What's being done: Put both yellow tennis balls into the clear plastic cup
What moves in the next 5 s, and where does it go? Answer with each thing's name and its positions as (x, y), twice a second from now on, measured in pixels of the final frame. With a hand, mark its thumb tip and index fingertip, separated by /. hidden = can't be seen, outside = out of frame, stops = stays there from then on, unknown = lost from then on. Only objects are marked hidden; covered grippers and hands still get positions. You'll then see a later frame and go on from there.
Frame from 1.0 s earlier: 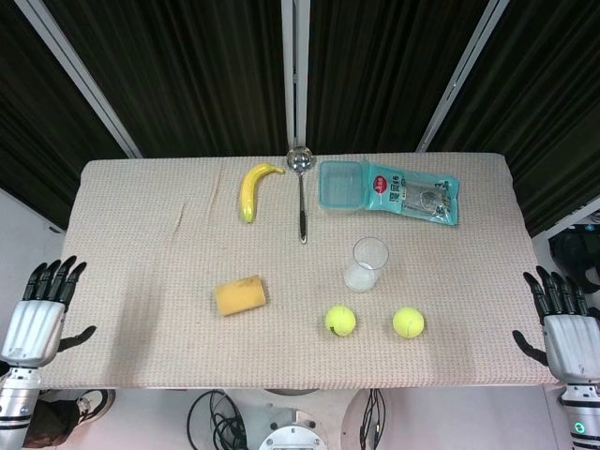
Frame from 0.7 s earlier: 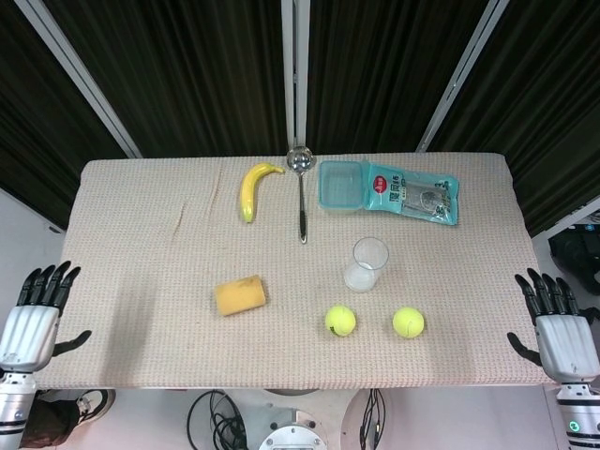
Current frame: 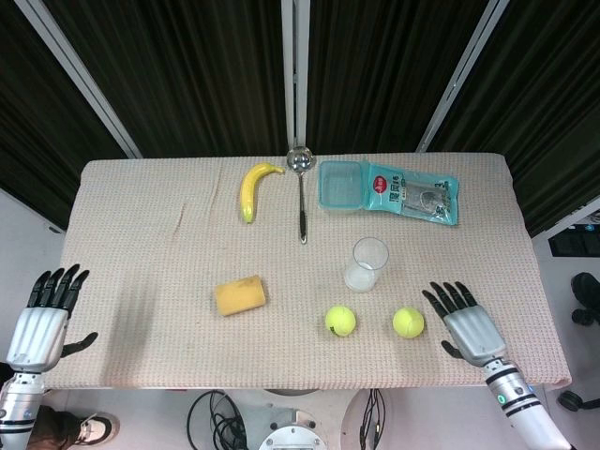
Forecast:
yellow tennis ball: (408, 323) (408, 323) (405, 324) (404, 276) (380, 251) (366, 258) (362, 274) stops
yellow tennis ball with black logo: (340, 321) (340, 321) (340, 321) (340, 321) (340, 321) (340, 321) (340, 321) (340, 321) (341, 321) (345, 319) (356, 292)
left robot hand: (97, 334)/(89, 271) (94, 335)/(84, 272) (93, 337)/(83, 274) (91, 339)/(82, 276) (89, 340)/(80, 277) (88, 340)/(77, 276) (88, 339)/(79, 275) (85, 341)/(74, 277) (80, 339)/(68, 276) (76, 339)/(61, 276) (77, 339)/(62, 276)
right robot hand: (442, 342)/(423, 291) (408, 339)/(384, 293) (406, 339)/(392, 308) (403, 292)/(392, 259) (379, 268)/(367, 234) (370, 277)/(352, 225) (348, 317)/(315, 279) (344, 348)/(305, 315) (351, 343)/(317, 311) (349, 335)/(328, 313) (356, 307)/(340, 282)

